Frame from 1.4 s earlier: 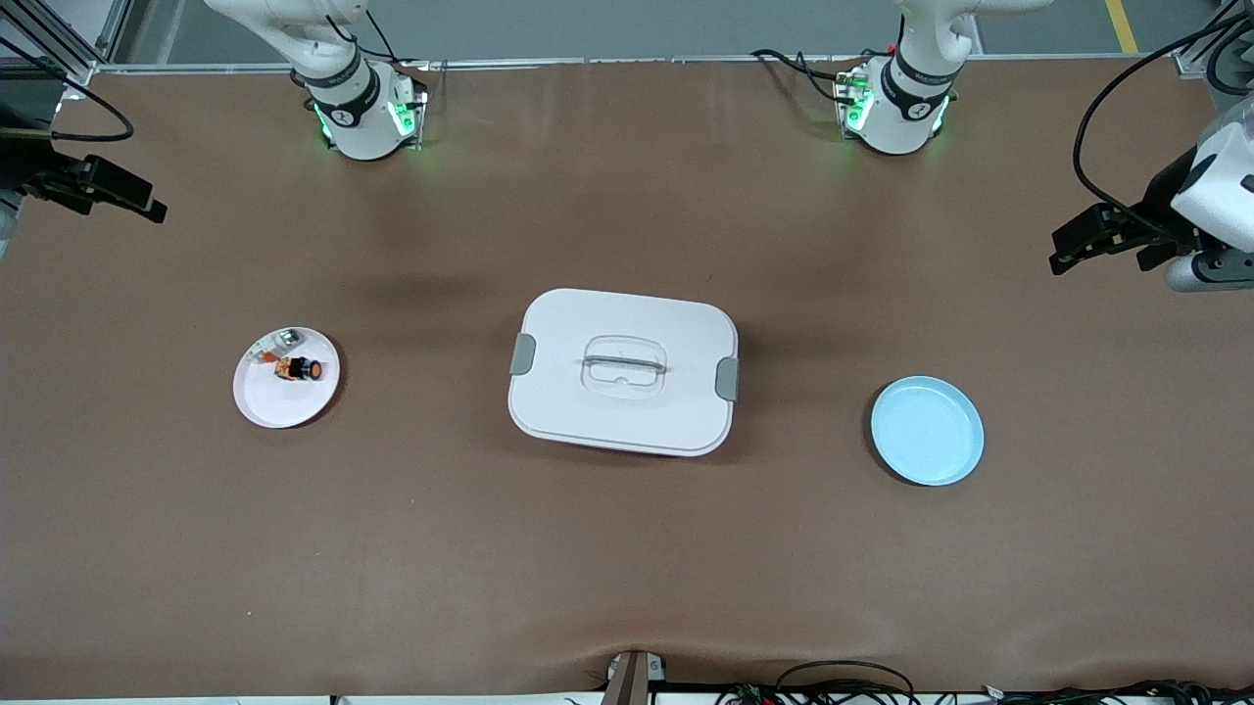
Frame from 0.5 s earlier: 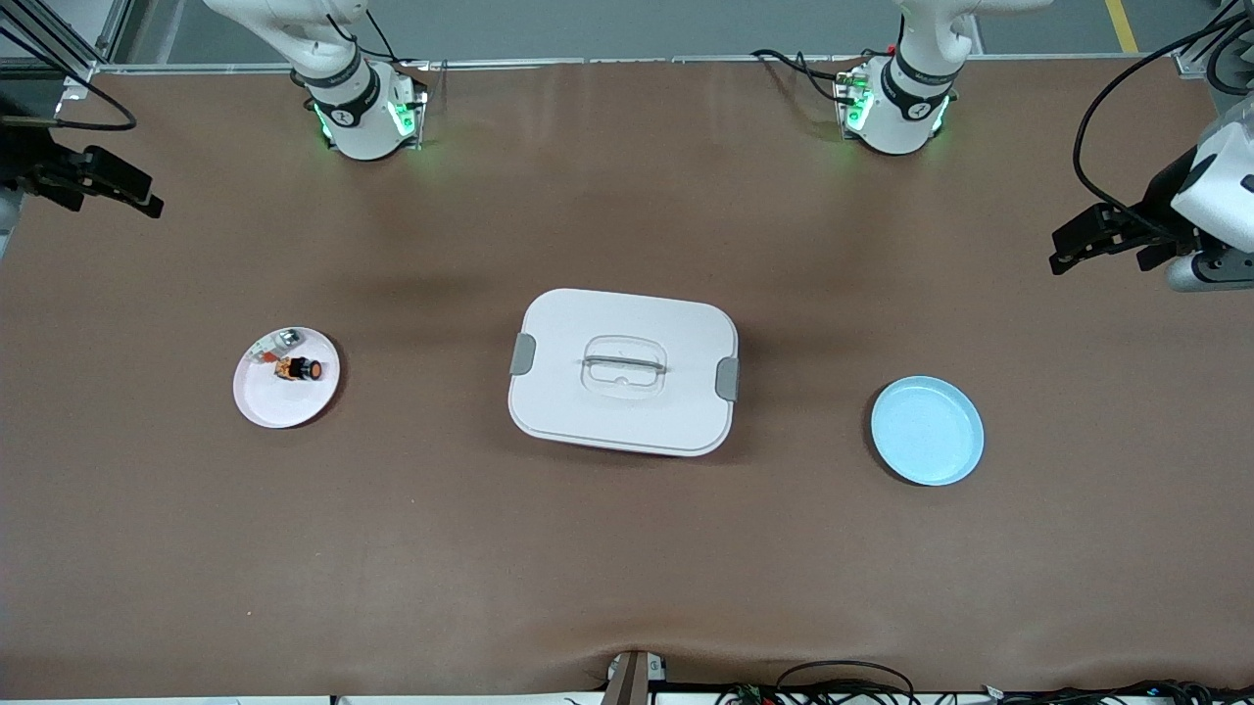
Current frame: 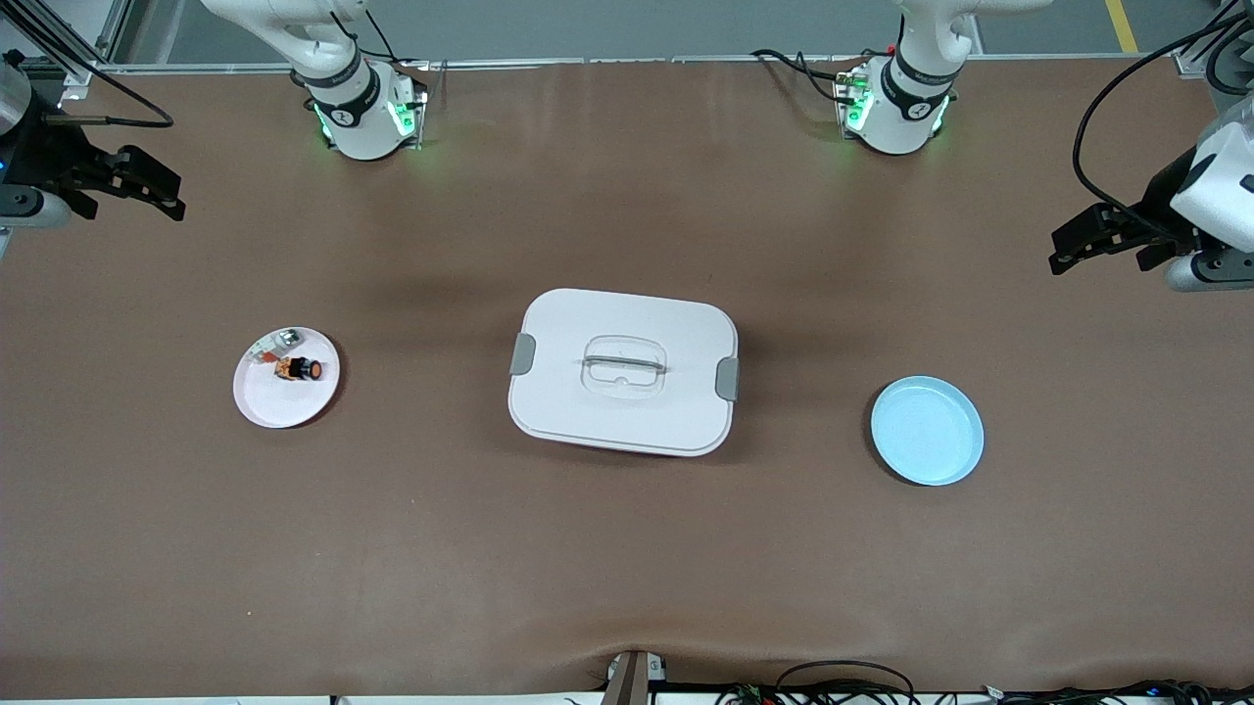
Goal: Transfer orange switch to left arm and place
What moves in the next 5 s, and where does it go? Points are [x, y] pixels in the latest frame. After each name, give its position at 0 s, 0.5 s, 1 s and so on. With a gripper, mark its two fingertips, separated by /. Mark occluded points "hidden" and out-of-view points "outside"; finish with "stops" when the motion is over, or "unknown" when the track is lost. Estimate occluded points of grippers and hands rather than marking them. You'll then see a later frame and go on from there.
robot's right gripper: [99, 213]/[179, 214] [72, 222]/[150, 225] [77, 220]/[154, 223] [71, 215]/[147, 220] [70, 217]/[143, 224] [112, 244]/[182, 248] [140, 267]/[207, 270] [178, 300]/[242, 301] [198, 324]/[257, 327] [204, 365]/[257, 365] [238, 376]/[288, 376]

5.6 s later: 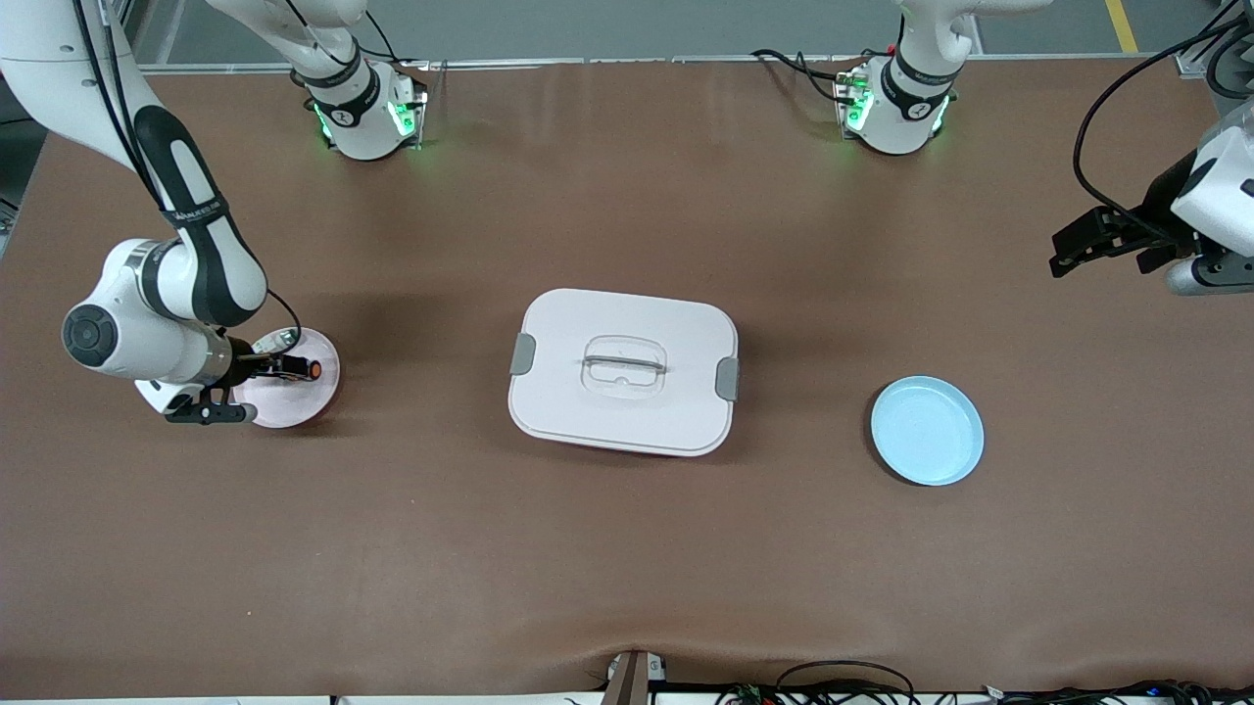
orange and black switch: [298, 368] [298, 368] [298, 368] [298, 368] [298, 368] [296, 368] [292, 366] [289, 365] [302, 357] [365, 335] [457, 310]
robot's left gripper: [1056, 270]/[1136, 267] [1055, 272]/[1135, 268] [1056, 272]/[1136, 268] [1058, 272]/[1137, 268] [1058, 272]/[1137, 268] [1058, 272]/[1137, 269] [1057, 272]/[1137, 269] [1058, 273]/[1137, 269] [1050, 271]/[1126, 269] [1021, 255]/[1084, 260] [960, 225]/[1007, 241]
robot's right gripper: [253, 372]/[301, 371] [261, 369]/[309, 369] [263, 368]/[310, 370] [264, 367]/[311, 370] [267, 366]/[314, 369] [270, 365]/[316, 368] [279, 363]/[313, 365] [277, 361]/[311, 364] [281, 347]/[316, 356] [344, 320]/[375, 339] [446, 296]/[475, 327]

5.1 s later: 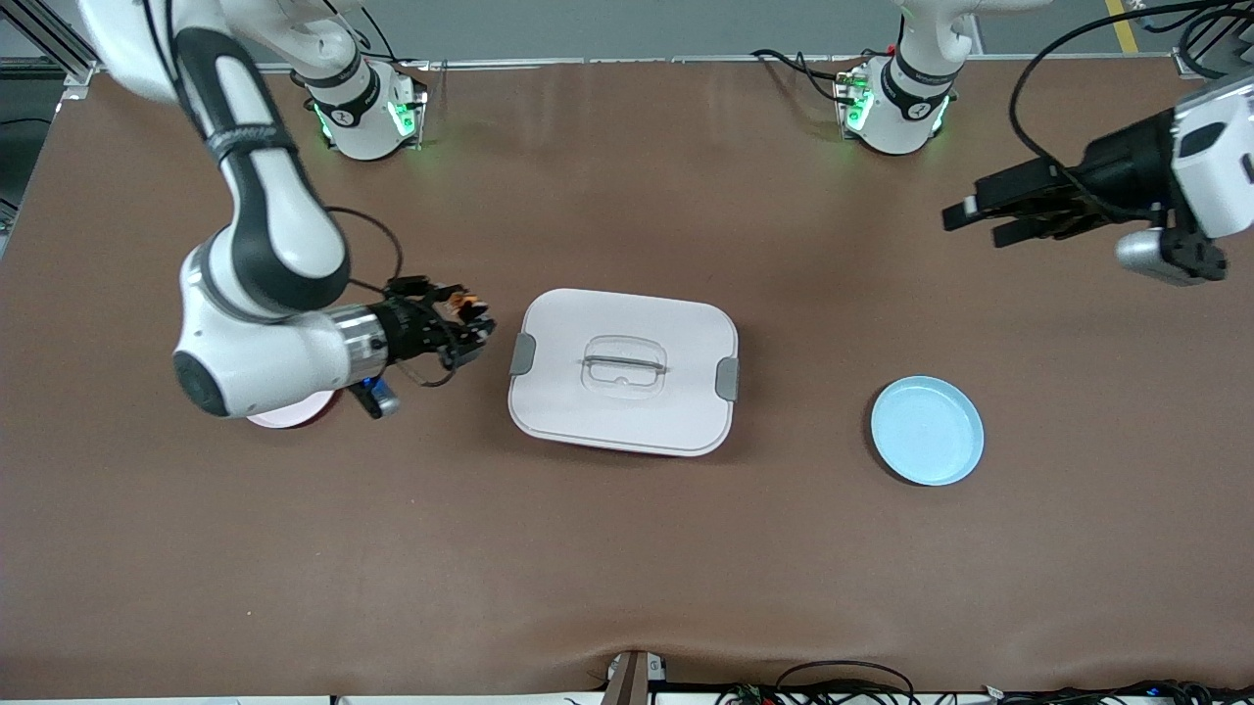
orange and black switch: [468, 307] [594, 294] [689, 301] [731, 314] [752, 317] [765, 312] [777, 313] [778, 334] [780, 345] stops
robot's left gripper: [946, 223]/[992, 239] [827, 238]/[875, 255] [790, 282]/[831, 293] [792, 311]/[831, 320] [754, 340]/[796, 348] [743, 343]/[785, 351] [774, 326]/[814, 341] [779, 317]/[819, 333] [773, 314]/[813, 333] [773, 315]/[813, 334] [768, 323]/[786, 332]
robot's right gripper: [461, 291]/[490, 324] [589, 275]/[611, 317] [694, 285]/[705, 332] [741, 302]/[742, 352] [765, 299]/[764, 350] [777, 298]/[773, 350] [794, 292]/[789, 343] [789, 308]/[783, 359] [794, 317]/[786, 369] stops

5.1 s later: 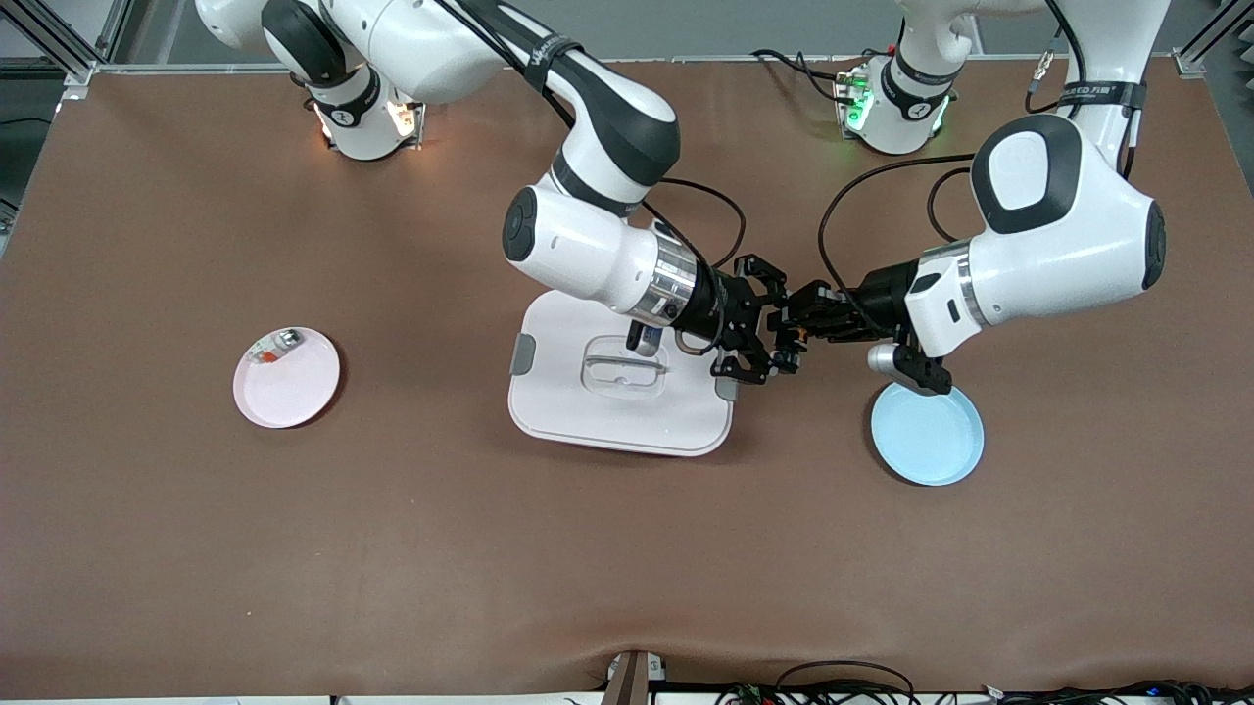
orange and black switch: [788, 349] [791, 350] [801, 351] [838, 351] [902, 346] [946, 345] [974, 346] [987, 364] [969, 406] [955, 431] [942, 442]
robot's left gripper: [769, 323]/[784, 331] [770, 324]/[784, 331] [776, 328]/[790, 336] [823, 325]/[840, 334] [872, 326]/[893, 329] [915, 330]/[937, 324] [941, 330]/[956, 313] [958, 362]/[964, 341] [953, 404]/[955, 383] [936, 429]/[937, 409] [932, 436]/[933, 417]
robot's right gripper: [803, 317]/[793, 369] [804, 317]/[793, 369] [807, 303]/[793, 374] [808, 302]/[793, 373] [791, 300]/[786, 369] [686, 296]/[713, 356] [557, 287]/[607, 327] [453, 289]/[516, 308] [348, 281]/[419, 284] [245, 289]/[318, 280] [209, 272]/[284, 262]

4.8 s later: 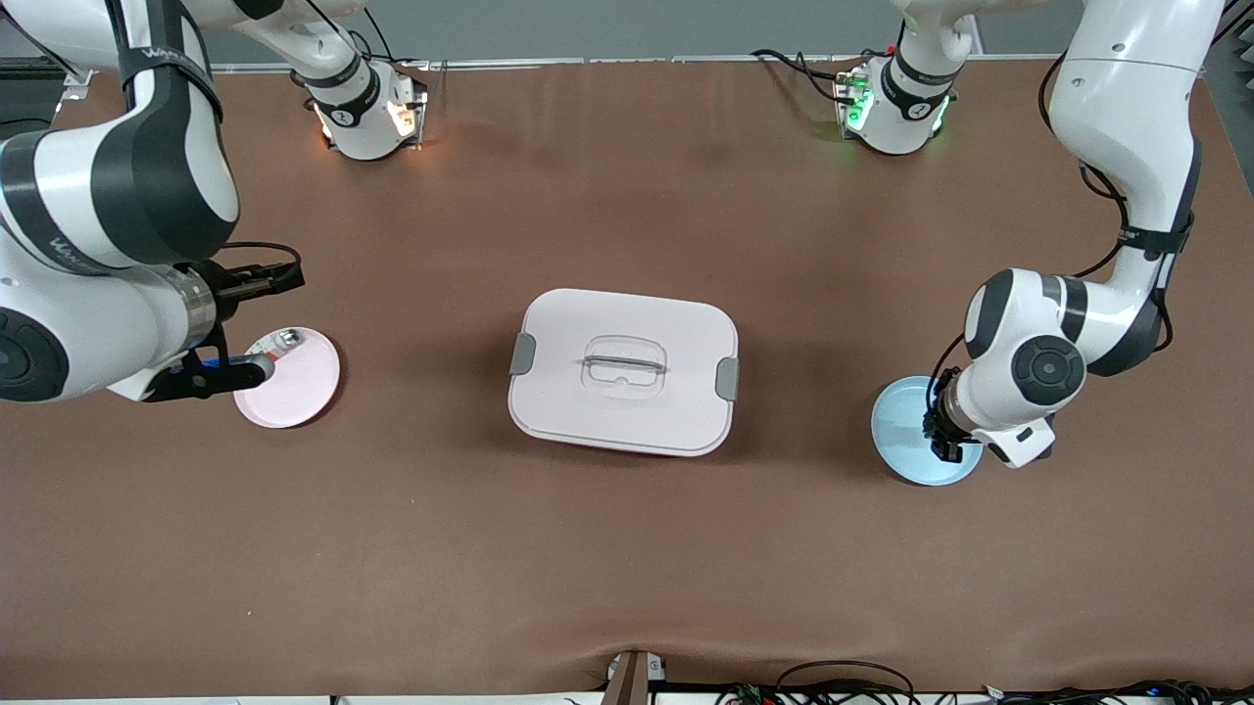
robot's left gripper: [931, 435]/[932, 416] [925, 439]/[925, 420] [920, 441]/[920, 422] [927, 440]/[928, 422] [929, 445]/[930, 417] [928, 459]/[931, 408] [939, 463]/[941, 411] [926, 436]/[960, 399] [929, 417]/[981, 406] [968, 415]/[1027, 409] [1012, 387]/[1076, 380]
robot's right gripper: [215, 280]/[290, 269] [193, 256]/[267, 245] [183, 257]/[254, 244] [154, 261]/[223, 253] [133, 268]/[206, 259] [119, 258]/[193, 249] [116, 257]/[191, 249] [105, 254]/[182, 247] [110, 260]/[187, 252] [108, 242]/[185, 234] [81, 247]/[160, 241]

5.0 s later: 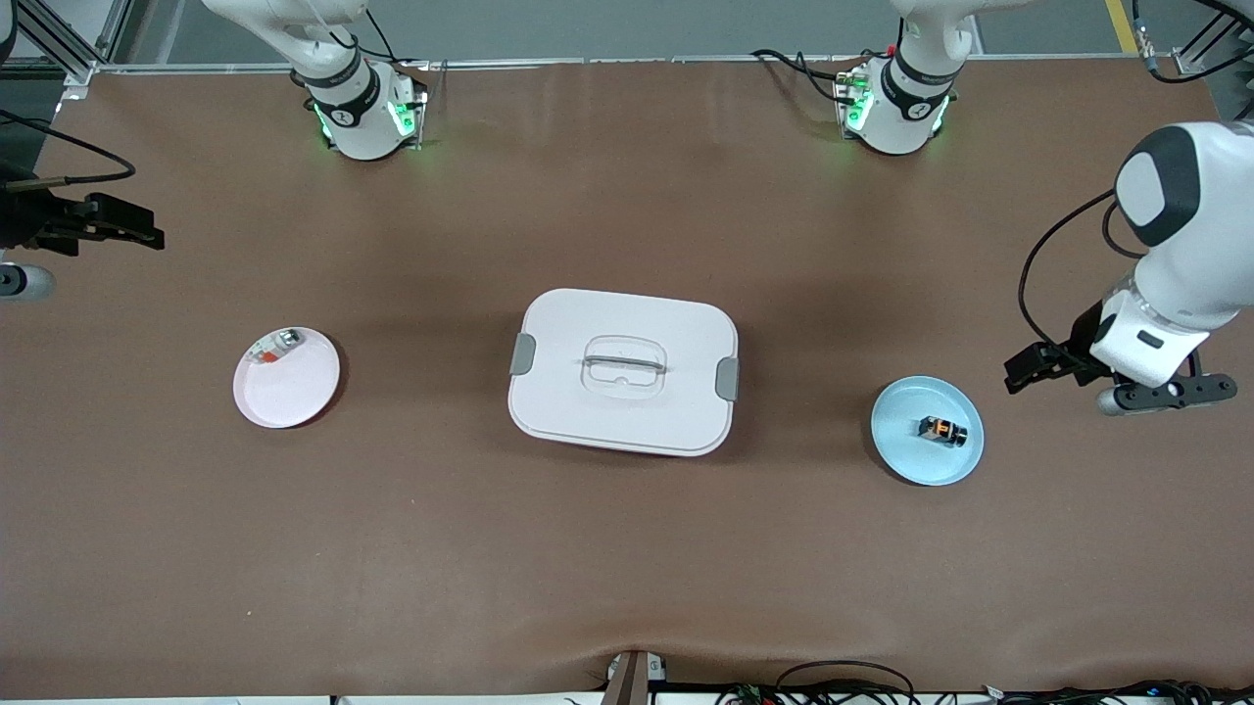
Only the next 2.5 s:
robot's left gripper: [1012, 388]/[1075, 381] [1032, 367]/[1099, 359] [1045, 354]/[1117, 348] [1055, 350]/[1129, 343] [1075, 344]/[1152, 336] [1091, 312]/[1172, 304]
robot's right gripper: [81, 247]/[160, 241] [74, 250]/[154, 246] [90, 244]/[168, 240] stops

